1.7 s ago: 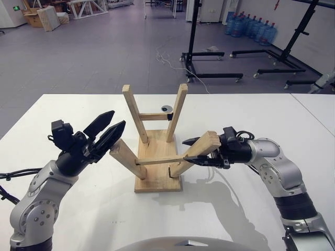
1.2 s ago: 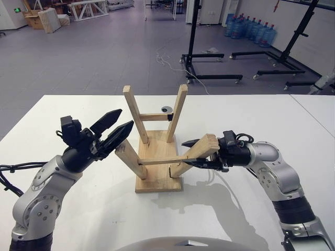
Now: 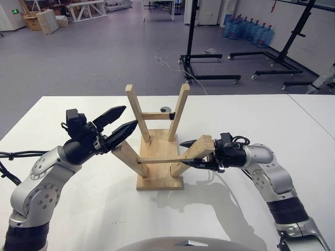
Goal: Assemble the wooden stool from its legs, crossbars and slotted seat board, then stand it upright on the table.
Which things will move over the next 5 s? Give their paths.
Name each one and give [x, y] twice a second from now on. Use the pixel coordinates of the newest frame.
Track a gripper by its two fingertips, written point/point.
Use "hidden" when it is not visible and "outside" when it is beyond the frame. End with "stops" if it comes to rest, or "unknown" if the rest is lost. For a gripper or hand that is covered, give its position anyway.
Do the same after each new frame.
wooden stool: [161, 144] [159, 143] [162, 143] [162, 140] [163, 135] [163, 130] [163, 130] [160, 130] stops
left gripper: [126, 106]/[138, 120] [124, 103]/[137, 117] [128, 103]/[141, 117] [127, 103]/[139, 116] [124, 103]/[136, 113] [121, 103]/[132, 112] [118, 105]/[131, 114] [122, 106]/[135, 115] [124, 108]/[137, 116] [126, 108]/[139, 117] [135, 113]/[147, 125]
right gripper: [180, 145]/[180, 161] [176, 142]/[177, 157] [178, 151]/[177, 169] [189, 142]/[185, 161] [196, 133]/[187, 149] [206, 116]/[192, 131] [212, 92]/[194, 108] [192, 101]/[182, 119] [194, 76]/[180, 98] [186, 91]/[176, 111] [202, 87]/[190, 104]

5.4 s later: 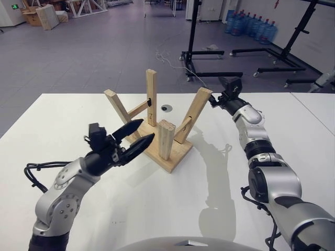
wooden stool: [159, 129] [158, 130] [157, 131] [154, 130] [150, 128] [139, 140] [135, 145] [137, 145] [142, 144] [144, 143] [145, 143]
left gripper: [143, 119]/[154, 134] [152, 123]/[163, 138] [160, 127]/[171, 142] [162, 127]/[174, 141] [136, 121]/[150, 133] [96, 133]/[113, 140] [62, 89]/[80, 99] [69, 65]/[87, 76] [110, 92]/[125, 104] [118, 121]/[130, 138] [124, 146]/[134, 167]
right gripper: [219, 77]/[205, 92] [212, 81]/[197, 95] [204, 84]/[189, 98] [197, 91]/[182, 104] [184, 111]/[172, 125] [161, 128]/[157, 151] [161, 132]/[157, 155] [163, 131]/[158, 153] [165, 129]/[161, 151] [177, 130]/[171, 147] [185, 131]/[178, 145]

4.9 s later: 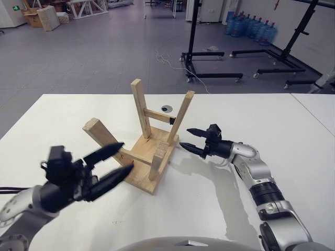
wooden stool: [146, 142] [141, 147] [135, 152] [134, 154] [133, 155] [133, 156] [134, 156] [138, 157] [154, 164] [167, 184] [173, 190]
left gripper: [124, 143]/[133, 165] [122, 158]/[134, 175] [120, 172]/[134, 185] [117, 175]/[130, 186] [114, 176]/[124, 186] [110, 176]/[118, 185] [111, 176]/[118, 183] [114, 174]/[120, 181] [126, 173]/[133, 180] [137, 185]/[144, 191] [142, 187]/[149, 193]
right gripper: [186, 130]/[180, 143] [177, 137]/[172, 153] [168, 145]/[164, 162] [167, 147]/[164, 167] [168, 149]/[165, 170] [170, 150]/[167, 173] [168, 155]/[165, 171] [170, 159]/[167, 169] [185, 160]/[183, 167] [202, 171]/[200, 177] [207, 175]/[206, 181]

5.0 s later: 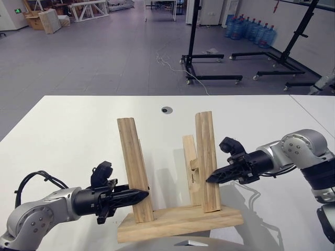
wooden stool: [173, 190] [169, 175] [169, 173] [168, 173] [168, 171] [168, 165] [171, 159] [174, 154] [174, 150] [174, 147] [184, 147]
left gripper: [142, 187]/[149, 193] [137, 168]/[141, 174] [115, 157]/[117, 163] [118, 179]/[122, 196] [123, 191]/[128, 212] [130, 189]/[136, 202] [127, 177]/[132, 186] [123, 164]/[128, 170] [119, 145]/[121, 148] [106, 134]/[107, 134] [101, 137]/[103, 139]
right gripper: [207, 175]/[206, 181] [197, 159]/[194, 157] [206, 149]/[204, 147] [216, 172]/[216, 189] [219, 184]/[218, 209] [209, 179]/[203, 196] [219, 168]/[214, 180] [228, 158]/[224, 163] [229, 149]/[225, 150] [224, 138]/[220, 131] [233, 140]/[230, 136]

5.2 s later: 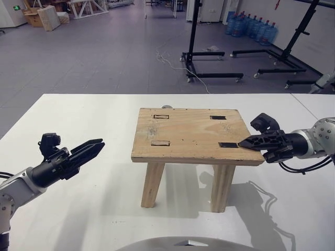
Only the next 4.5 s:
wooden stool: [191, 147] [191, 147] [192, 147] [193, 147] [183, 130] [180, 123] [172, 111] [169, 107] stops
left gripper: [103, 139]/[105, 143] [116, 153]/[118, 163] [130, 167]/[131, 184] [144, 181]/[144, 204] [141, 146]/[150, 158] [134, 122]/[147, 131] [129, 106]/[142, 117] [123, 100]/[135, 113] [74, 92]/[103, 98] [102, 70]/[135, 79]
right gripper: [241, 146]/[238, 144] [237, 162]/[234, 162] [233, 178]/[230, 179] [230, 194]/[227, 196] [201, 158]/[202, 164] [189, 145]/[192, 153] [186, 137]/[187, 144] [182, 127]/[182, 134] [209, 87]/[206, 95] [220, 75]/[199, 80]

